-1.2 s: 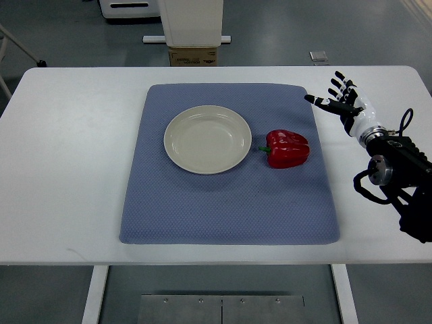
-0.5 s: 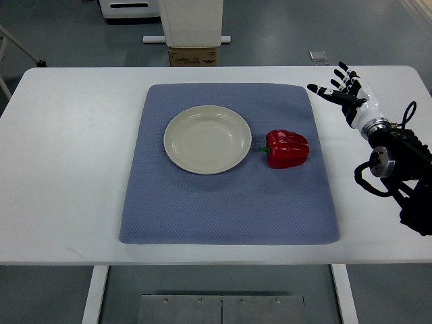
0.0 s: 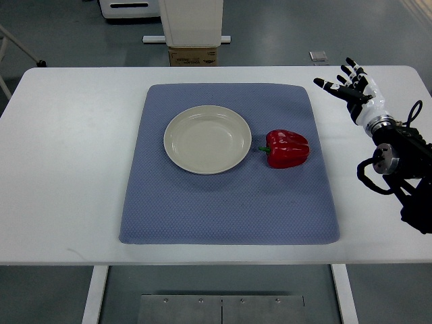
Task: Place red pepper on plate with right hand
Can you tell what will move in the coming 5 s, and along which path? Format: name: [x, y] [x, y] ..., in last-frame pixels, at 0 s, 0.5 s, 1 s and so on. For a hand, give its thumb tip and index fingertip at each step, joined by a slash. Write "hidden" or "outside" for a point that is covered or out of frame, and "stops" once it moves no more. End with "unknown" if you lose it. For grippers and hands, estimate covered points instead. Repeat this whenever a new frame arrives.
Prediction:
red bell pepper: [286, 148] [286, 148] [286, 148] [286, 148] [286, 148] [286, 148] [286, 148] [286, 148] [286, 148] [284, 143] [277, 128]
right robot hand: [314, 80]/[347, 59] [311, 80]/[342, 58] [307, 80]/[338, 57] [303, 82]/[332, 56] [297, 96]/[318, 57] [285, 120]/[290, 65] [277, 149]/[269, 87] [278, 163]/[267, 106] [281, 169]/[269, 119] [282, 163]/[271, 120] [274, 145]/[266, 107]

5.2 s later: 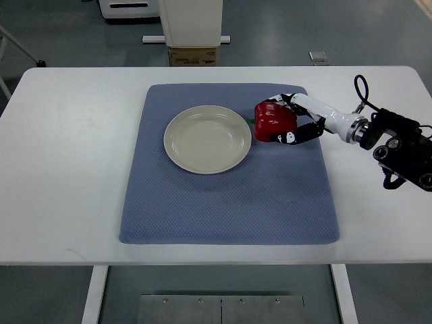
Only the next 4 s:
red bell pepper: [274, 122] [238, 123] [219, 126] [213, 131] [208, 136] stops
right robot hand: [271, 138]/[265, 101] [234, 139]/[229, 102] [215, 143]/[211, 103] [209, 149]/[205, 104] [202, 155]/[199, 104] [206, 144]/[208, 89] [243, 97]/[260, 49] [285, 84]/[311, 51] [300, 88]/[329, 64]

